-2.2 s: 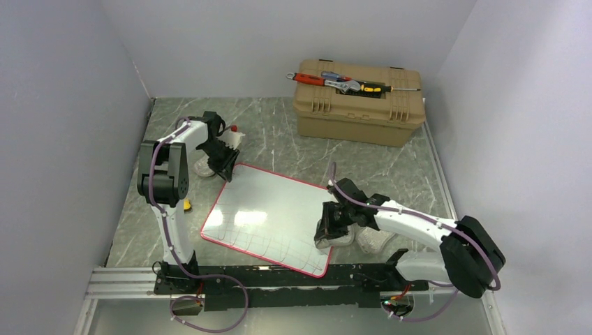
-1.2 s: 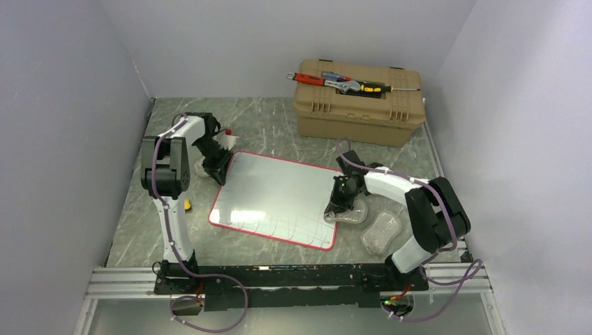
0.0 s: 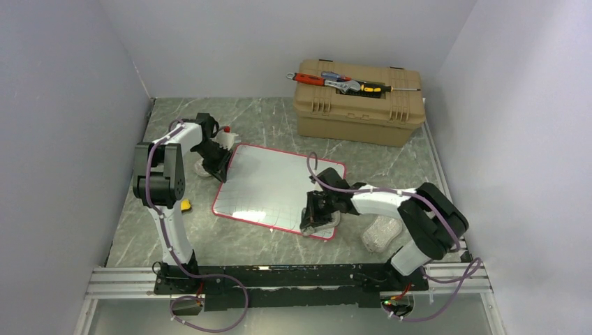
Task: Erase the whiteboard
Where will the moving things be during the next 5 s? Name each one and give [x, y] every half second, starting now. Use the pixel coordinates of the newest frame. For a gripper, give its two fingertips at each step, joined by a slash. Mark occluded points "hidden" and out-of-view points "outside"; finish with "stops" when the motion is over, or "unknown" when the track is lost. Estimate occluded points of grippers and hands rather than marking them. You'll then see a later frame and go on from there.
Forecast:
grey wiping sponge: [320, 222] [298, 219] [274, 214] [258, 210] [251, 208] [276, 215] [283, 212] [248, 202] [267, 191] [297, 206] [295, 216]
robot's right gripper: [302, 227]/[302, 227] [259, 221]/[259, 221] [272, 224]/[272, 224] [274, 224]/[274, 224] [234, 217]/[234, 217] [255, 220]/[256, 220] [264, 218]/[264, 218] [247, 211]/[248, 211] [235, 194]/[235, 194] [290, 207]/[290, 207] [250, 214]/[250, 214]

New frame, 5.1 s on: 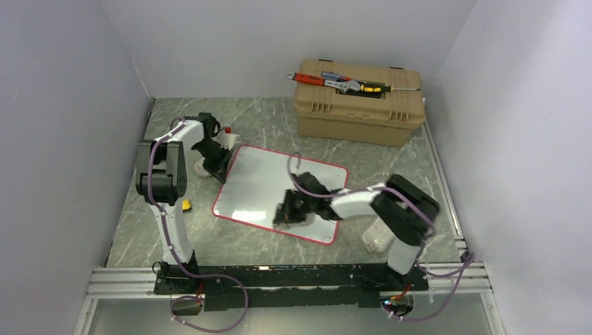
grey wiping sponge: [294, 218] [263, 215] [317, 227] [267, 215] [276, 217] [280, 215] [324, 209] [326, 214] [320, 224] [310, 234] [311, 215]
robot's right gripper: [277, 225]/[278, 225] [246, 221]/[246, 221] [300, 228]/[300, 228] [241, 218]/[241, 218] [301, 230]/[301, 230] [245, 220]/[245, 220] [306, 210]/[306, 210] [261, 217]/[261, 217] [290, 228]/[291, 228] [311, 243]/[311, 243] [275, 228]/[275, 228]

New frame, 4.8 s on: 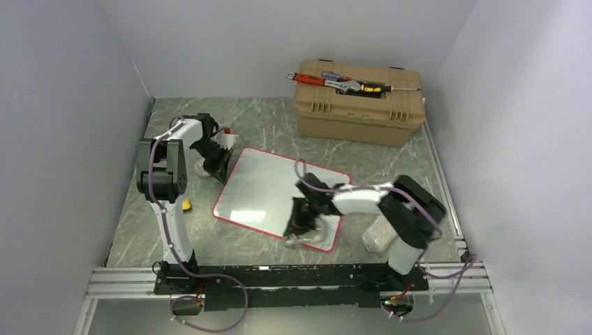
red-framed whiteboard: [285, 197] [285, 197] [285, 197] [284, 199] [280, 208] [276, 216] [278, 216] [281, 216] [279, 222] stops
grey wiping sponge: [305, 233] [326, 181] [344, 165] [345, 167] [348, 183] [352, 196] [351, 197] [350, 199] [347, 214] [349, 223] [349, 226]
robot's left gripper: [226, 183]/[226, 183] [223, 174]/[227, 175] [216, 210]/[221, 213] [216, 205]/[221, 208] [227, 184]/[230, 186] [213, 183]/[216, 187] [201, 219]/[204, 222] [212, 201]/[215, 204] [231, 176]/[234, 179] [235, 174]/[238, 177] [235, 192]/[238, 195]
robot's right gripper: [286, 236]/[286, 236] [314, 171]/[314, 171] [334, 165]/[334, 165] [334, 167]/[334, 167] [334, 195]/[335, 195] [337, 200]/[337, 200] [334, 196]/[334, 196] [333, 200]/[333, 200] [323, 225]/[323, 225] [333, 226]/[333, 226] [336, 228]/[336, 228]

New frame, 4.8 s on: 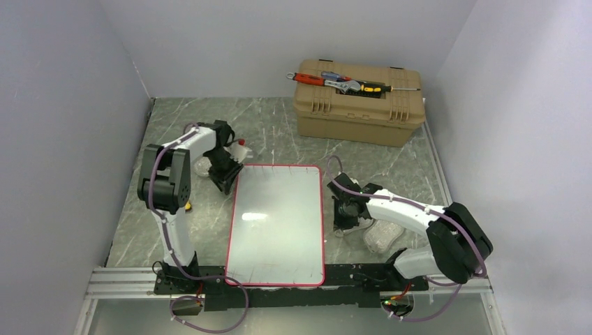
red-framed whiteboard: [278, 225] [271, 220] [265, 215] [262, 215] [263, 215] [267, 215] [269, 215] [272, 215] [276, 215] [282, 218] [294, 217]
grey wiping sponge: [354, 224] [338, 230] [321, 236] [334, 203] [335, 193] [321, 174] [302, 172] [313, 181] [322, 188] [295, 158] [324, 186]
robot's left gripper: [225, 191]/[228, 193] [250, 179]/[254, 181] [247, 171]/[250, 173] [240, 168]/[244, 170] [247, 169]/[250, 171] [249, 172]/[251, 174] [249, 174]/[251, 176] [253, 180]/[255, 182] [254, 182]/[255, 182] [255, 184]/[256, 185] [249, 184]/[250, 185]
robot's right gripper: [336, 228]/[336, 228] [336, 229]/[336, 229] [302, 243]/[302, 243] [316, 199]/[316, 199] [318, 185]/[318, 185] [303, 166]/[303, 166] [294, 170]/[294, 170] [291, 162]/[291, 162] [312, 183]/[312, 184] [276, 153]/[276, 153] [309, 179]/[309, 179]

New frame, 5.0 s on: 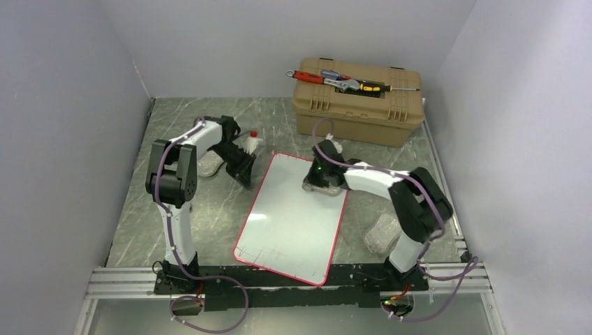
grey wiping sponge: [323, 186] [348, 183] [351, 179] [319, 161] [324, 172] [295, 170] [326, 178] [315, 179] [317, 165] [303, 161] [305, 162]
robot's left gripper: [249, 187]/[251, 188] [233, 157]/[248, 161] [259, 174]/[272, 179] [260, 176]/[265, 177] [264, 179]/[265, 180] [266, 184]/[266, 184] [265, 186]/[265, 186] stops
robot's right gripper: [306, 180]/[307, 180] [334, 177]/[334, 177] [337, 170]/[337, 170] [299, 155]/[299, 155] [313, 165]/[313, 166] [278, 166]/[278, 166] [314, 174]/[314, 175] [296, 173]/[296, 173] [304, 159]/[304, 159] [288, 158]/[288, 158] [294, 160]/[294, 160]

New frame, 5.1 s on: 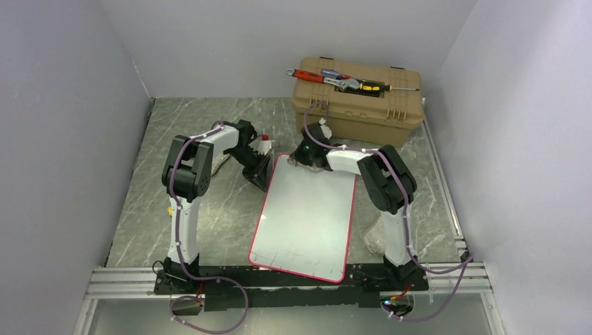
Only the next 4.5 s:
grey wiping sponge: [307, 163] [299, 162] [304, 166] [303, 166] [303, 161] [311, 164] [318, 168] [322, 170] [319, 171] [316, 171]
robot's right gripper: [292, 158]/[292, 158] [292, 163]/[292, 163] [290, 162]/[290, 162] [289, 160]/[289, 160] [287, 157]/[287, 157] [288, 158]/[288, 159] [301, 166]/[302, 166] [290, 156]/[290, 157] [315, 164]/[315, 164] [302, 165]/[302, 165]

